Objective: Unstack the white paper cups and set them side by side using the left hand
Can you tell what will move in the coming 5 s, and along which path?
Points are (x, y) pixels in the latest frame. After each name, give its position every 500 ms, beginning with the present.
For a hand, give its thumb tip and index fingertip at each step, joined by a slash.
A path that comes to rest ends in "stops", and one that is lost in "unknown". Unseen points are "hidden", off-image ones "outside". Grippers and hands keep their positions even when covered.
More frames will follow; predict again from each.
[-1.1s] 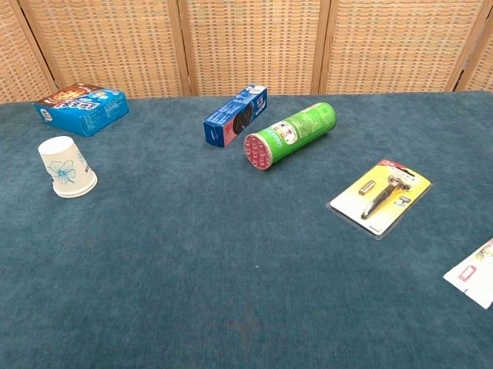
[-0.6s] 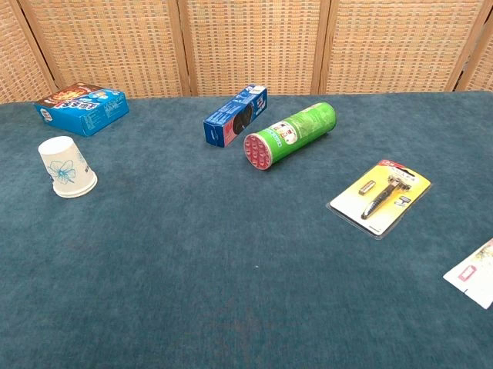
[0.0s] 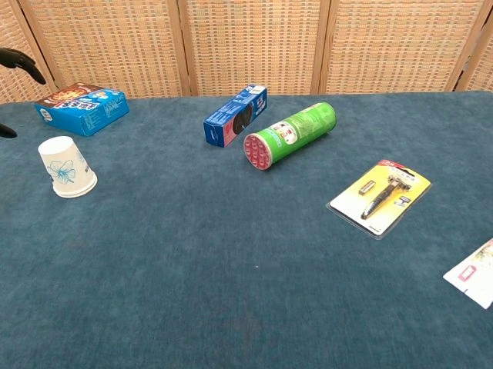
white paper cup with blue flower: (67, 165) (67, 165) (67, 165) (67, 165) (66, 162) (57, 140) (45, 136) (44, 125) (60, 102) (102, 127) (115, 143)
white paper cup with blue flower: (69, 168) (69, 168) (69, 168) (69, 168) (68, 165) (58, 144) (47, 140) (80, 151) (77, 159) stops
left robot hand: (15, 135)/(44, 82) (38, 156)/(58, 123) (44, 160)/(60, 130) (49, 161)/(63, 136) (51, 158)/(62, 135) (39, 135)/(51, 110) (24, 129)/(38, 104) (24, 118)/(36, 93) (38, 96)/(49, 69) (85, 121)/(92, 98) (96, 130)/(104, 105)

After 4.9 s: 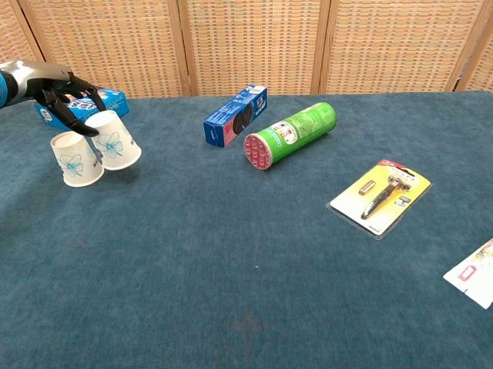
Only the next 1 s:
white paper cup with blue flower: (113, 141) (125, 157) (125, 157)
left robot hand: (97, 133)/(105, 112) (87, 111)/(96, 61) outside

